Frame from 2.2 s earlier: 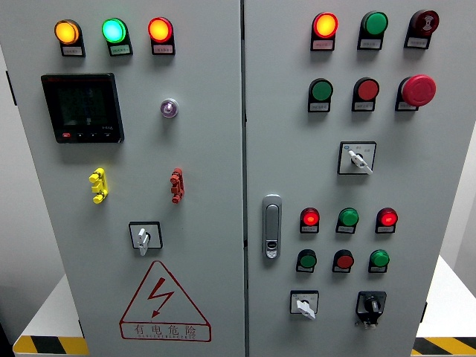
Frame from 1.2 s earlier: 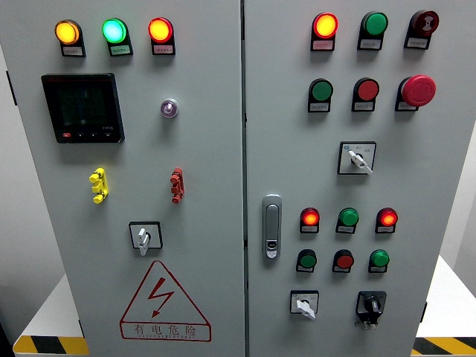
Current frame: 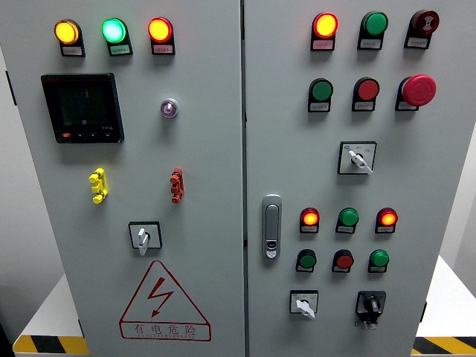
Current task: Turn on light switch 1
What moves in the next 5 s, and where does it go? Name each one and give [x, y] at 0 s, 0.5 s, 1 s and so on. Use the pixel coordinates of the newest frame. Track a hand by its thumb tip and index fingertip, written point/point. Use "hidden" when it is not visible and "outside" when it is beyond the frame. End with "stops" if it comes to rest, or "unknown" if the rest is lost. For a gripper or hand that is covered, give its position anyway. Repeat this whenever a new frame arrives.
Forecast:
grey five-fingered robot hand: outside outside [129, 324]/[130, 305] [136, 290]/[133, 278] [140, 271]/[137, 264] [141, 256]/[137, 255] [142, 247]/[137, 248] [146, 242]/[138, 244] [145, 239]/[137, 245] stops

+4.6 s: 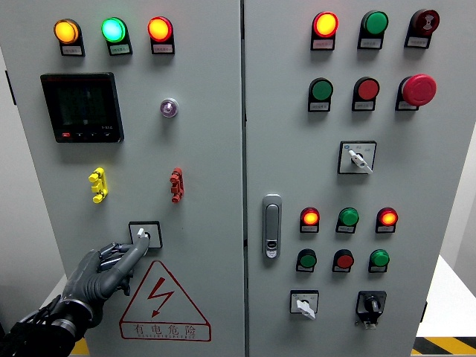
grey five-fingered robot hand: [145, 240]/[137, 247] [143, 238]/[137, 247] [146, 234]/[138, 242] [147, 236]/[138, 244] [148, 235]/[138, 244] [147, 233]/[138, 243] stops

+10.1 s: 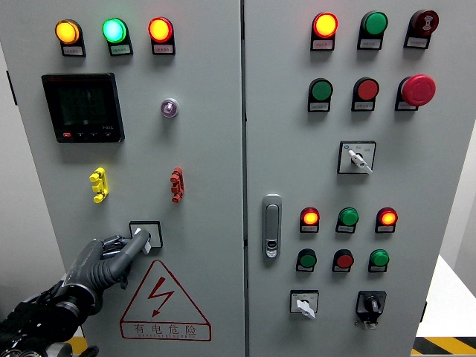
grey five-fingered robot hand: [145, 233]/[138, 242] [147, 234]/[139, 242] [143, 233]/[139, 243] [143, 233]/[139, 243] [143, 234]/[138, 244] [148, 233]/[138, 245] [152, 231]/[137, 244] [147, 250]/[135, 259] [132, 283]/[139, 294] outside outside

